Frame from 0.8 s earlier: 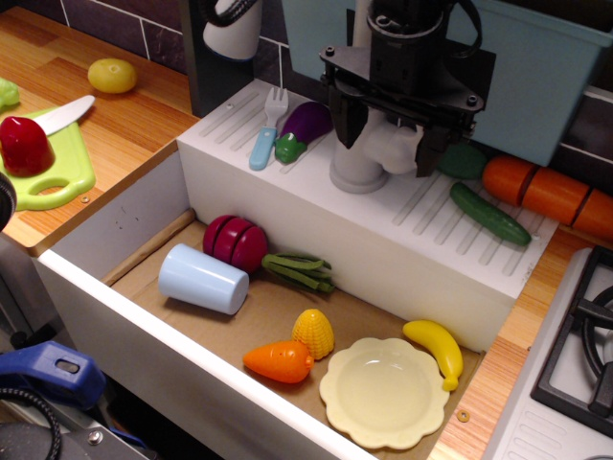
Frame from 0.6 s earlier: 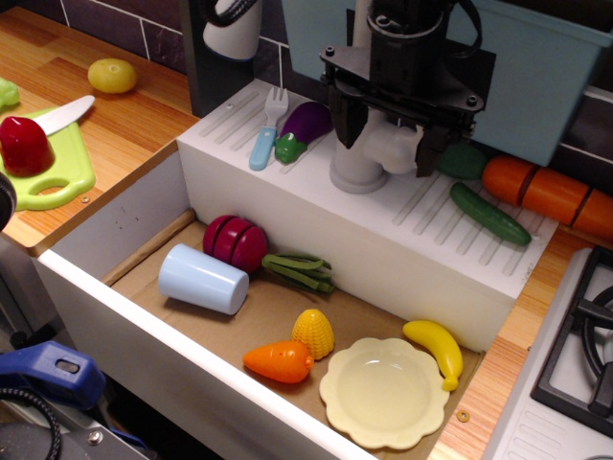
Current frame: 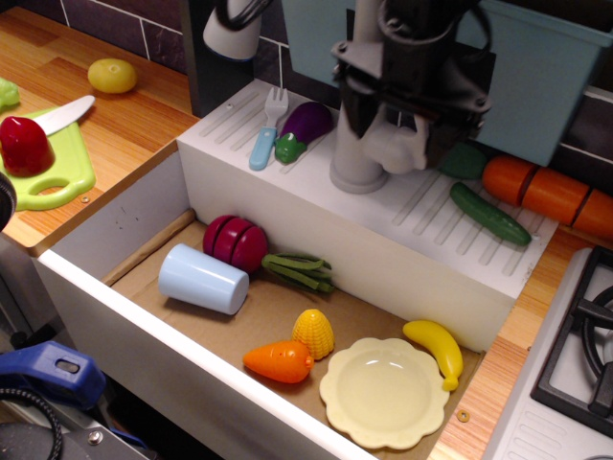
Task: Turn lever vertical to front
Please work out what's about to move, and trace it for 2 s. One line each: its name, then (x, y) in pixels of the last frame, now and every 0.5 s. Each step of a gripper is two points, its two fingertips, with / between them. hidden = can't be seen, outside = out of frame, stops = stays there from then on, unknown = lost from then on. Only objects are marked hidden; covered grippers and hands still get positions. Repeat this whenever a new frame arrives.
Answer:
black robot gripper: (359, 138)/(431, 169) (387, 118)/(462, 146) (402, 110)/(449, 127) (405, 115)/(432, 125) (391, 141)/(413, 148)

